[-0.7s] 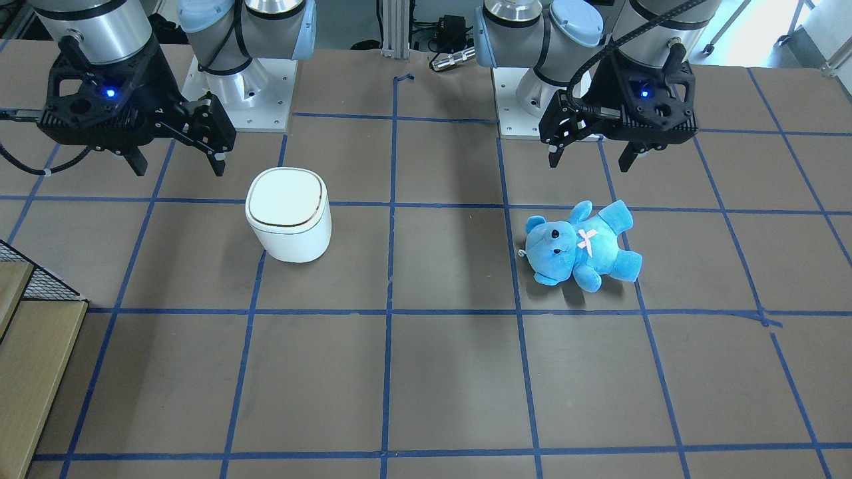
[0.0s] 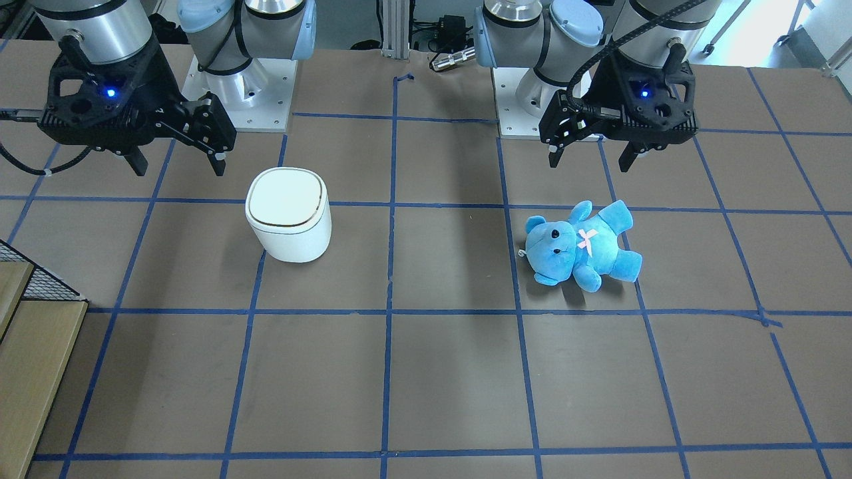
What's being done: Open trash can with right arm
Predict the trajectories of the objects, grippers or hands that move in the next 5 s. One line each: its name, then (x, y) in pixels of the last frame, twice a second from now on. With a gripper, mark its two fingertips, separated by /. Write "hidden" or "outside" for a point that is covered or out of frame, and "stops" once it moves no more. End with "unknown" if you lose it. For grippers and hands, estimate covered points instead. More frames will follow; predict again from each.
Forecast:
robot's right gripper: (218, 171)/(146, 169) (218, 171)/(146, 169) (218, 171)/(147, 169) (203, 171)/(159, 169) (217, 166)/(217, 166) (260, 172)/(260, 172) (272, 179)/(272, 179) (275, 182)/(275, 182) (277, 186)/(277, 186) (277, 188)/(277, 188) (270, 173)/(270, 173)

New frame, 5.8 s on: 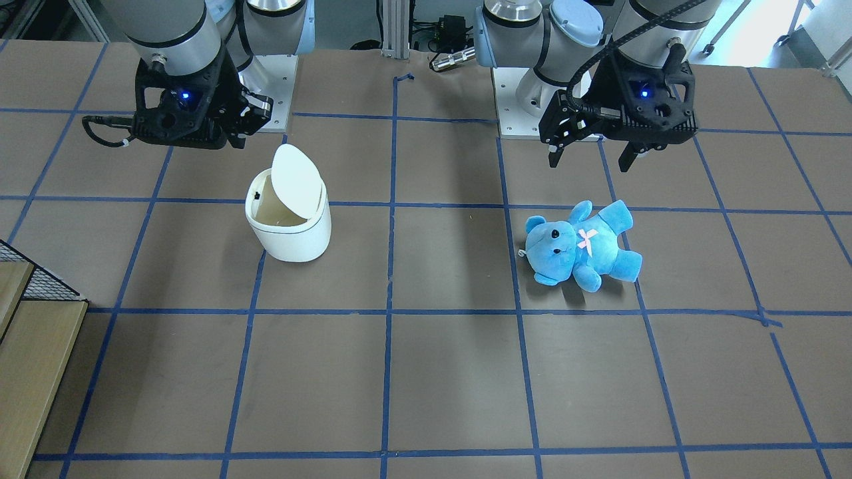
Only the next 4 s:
robot's right gripper: (239, 142)/(239, 142) (192, 151)/(192, 151) (186, 163)/(186, 163) (193, 164)/(192, 164) (207, 163)/(161, 159) (210, 159)/(138, 152) (201, 161)/(128, 156) (204, 169)/(132, 165) (215, 169)/(144, 165)

